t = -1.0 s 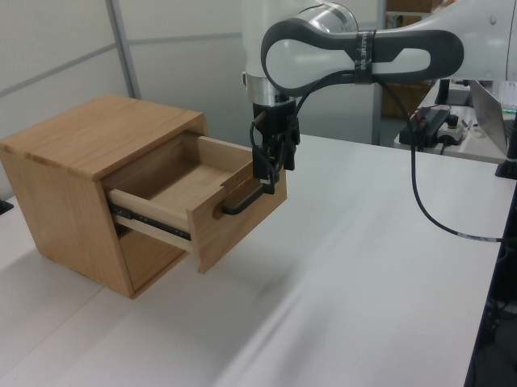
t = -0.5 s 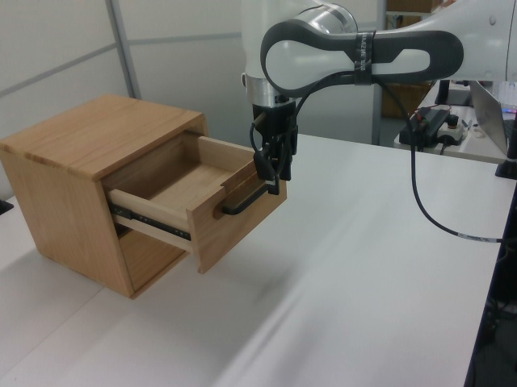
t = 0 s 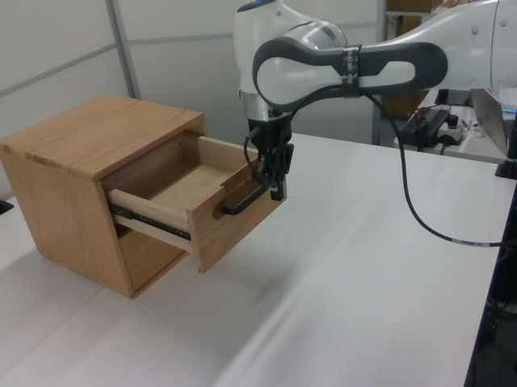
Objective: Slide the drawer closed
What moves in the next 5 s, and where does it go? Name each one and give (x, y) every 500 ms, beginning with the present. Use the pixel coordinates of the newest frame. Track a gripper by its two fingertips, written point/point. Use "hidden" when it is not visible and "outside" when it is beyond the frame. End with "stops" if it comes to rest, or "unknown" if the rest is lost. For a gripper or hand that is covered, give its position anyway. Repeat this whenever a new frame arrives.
wooden drawer with black handle: (196, 192) (190, 189) (169, 182) (144, 173) (127, 167) stops
gripper: (279, 197)/(277, 199) (262, 205)/(262, 205) (236, 205)/(236, 205) (199, 187)/(198, 187) (177, 174)/(177, 174) (181, 179)/(181, 179) (227, 195)/(227, 195) (263, 181)/(263, 181) (289, 185)/(289, 185) (301, 178)/(294, 188) (307, 169)/(290, 192)

